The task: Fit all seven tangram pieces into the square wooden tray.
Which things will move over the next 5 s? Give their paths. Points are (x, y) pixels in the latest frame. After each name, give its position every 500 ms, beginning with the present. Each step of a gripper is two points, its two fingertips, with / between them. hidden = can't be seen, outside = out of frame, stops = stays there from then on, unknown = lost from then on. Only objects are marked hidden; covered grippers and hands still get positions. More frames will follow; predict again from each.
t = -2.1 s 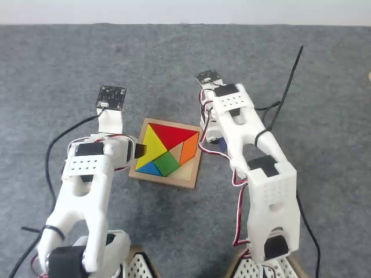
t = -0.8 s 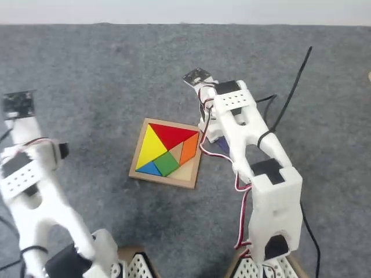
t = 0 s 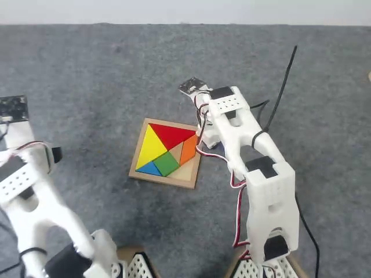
purple triangle tangram piece: (226, 144) (225, 144) (221, 146) (206, 152) (181, 183) (169, 200) stops
left gripper: (35, 161)/(61, 153) (35, 161)/(61, 153) (35, 161)/(61, 153) (35, 161)/(61, 153) (35, 161)/(61, 153) (38, 161)/(64, 154) (60, 160)/(89, 161) (104, 165)/(133, 178) (133, 185)/(158, 207) (151, 187)/(172, 211) (163, 190)/(181, 216)
right gripper: (215, 147)/(234, 134) (215, 148)/(230, 134) (213, 145)/(227, 136) (195, 151)/(211, 145) (178, 159)/(192, 158) (169, 159)/(187, 159) (175, 147)/(206, 141) (223, 157)/(248, 152) (243, 189)/(265, 183) stops

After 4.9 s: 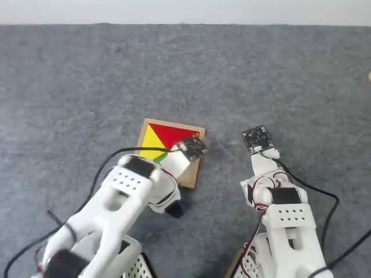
purple triangle tangram piece: (172, 200) hidden hidden hidden (173, 198) (175, 196) (177, 197) (180, 195) (186, 182) (191, 173) (197, 170)
square wooden tray with tangram pieces: (168, 153) (168, 153) (168, 153) (168, 153) (168, 153) (168, 152) (168, 151) (169, 149) (169, 144) (170, 141) (169, 140)
left gripper: (162, 190)/(181, 215) (163, 192)/(181, 217) (164, 193)/(180, 215) (165, 190)/(179, 209) (163, 186)/(176, 207) (159, 189)/(170, 214) (161, 190)/(171, 212) (162, 189)/(171, 208) (162, 177)/(173, 195) (166, 171)/(176, 189) (173, 168)/(184, 186)

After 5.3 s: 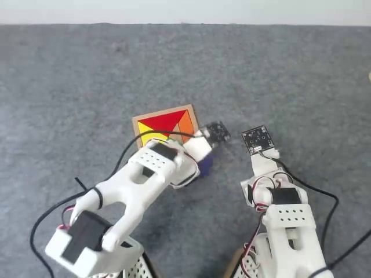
purple triangle tangram piece: (202, 167) (206, 163) (206, 163) (206, 163) hidden hidden hidden hidden hidden hidden (163, 180)
left gripper: (177, 163)/(189, 183) (174, 156)/(188, 174) (192, 158)/(203, 183) (196, 156)/(205, 181) (198, 152)/(207, 176) (196, 151)/(206, 176) (197, 151)/(208, 174) (198, 151)/(210, 174) (199, 152)/(210, 175) (202, 153)/(211, 176) (184, 146)/(194, 161)
right gripper: (244, 189)/(266, 183) (244, 189)/(266, 183) (245, 188)/(267, 183) (246, 188)/(268, 183) (263, 184)/(285, 183) (286, 178)/(308, 182) (286, 178)/(308, 182) (286, 178)/(308, 182) (286, 178)/(308, 182) (286, 178)/(308, 182) (279, 177)/(301, 179)

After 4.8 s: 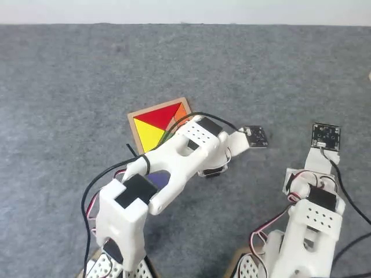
purple triangle tangram piece: (163, 180) (163, 180) (163, 180) (163, 180) (163, 180) hidden hidden hidden hidden hidden (183, 144)
left gripper: (209, 156)/(214, 176) (135, 125)/(153, 130) (70, 125)/(94, 120) (22, 150)/(38, 141) (0, 156)/(8, 145) outside outside outside outside outside (0, 149)/(2, 137)
right gripper: (286, 178)/(308, 182) (263, 175)/(285, 173) (214, 182)/(228, 168) (166, 190)/(171, 167) (161, 189)/(165, 167) (163, 192)/(164, 169) (165, 195)/(163, 171) (164, 194)/(163, 173) (167, 190)/(166, 170) (184, 170)/(177, 153) (192, 149)/(179, 137)

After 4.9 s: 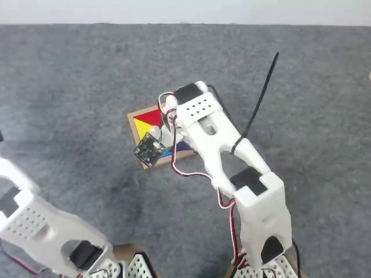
purple triangle tangram piece: (183, 145) (183, 144) (189, 136) (188, 141) stops
left gripper: (0, 149)/(2, 137) (0, 150)/(4, 138) (0, 150)/(4, 138) (0, 150)/(4, 138) (0, 149)/(5, 137) (17, 114)/(38, 107) (77, 127)/(95, 125) (102, 147)/(116, 145) (112, 163)/(123, 162) (116, 174)/(126, 174) (116, 174)/(126, 174)
right gripper: (192, 150)/(180, 137) (191, 148)/(177, 137) (197, 140)/(182, 131) (197, 143)/(181, 133) (197, 144)/(180, 130) (193, 139)/(194, 118) (235, 129)/(254, 120) (256, 161)/(272, 157) (267, 189)/(279, 186) (274, 192)/(284, 190) (274, 192)/(284, 190)

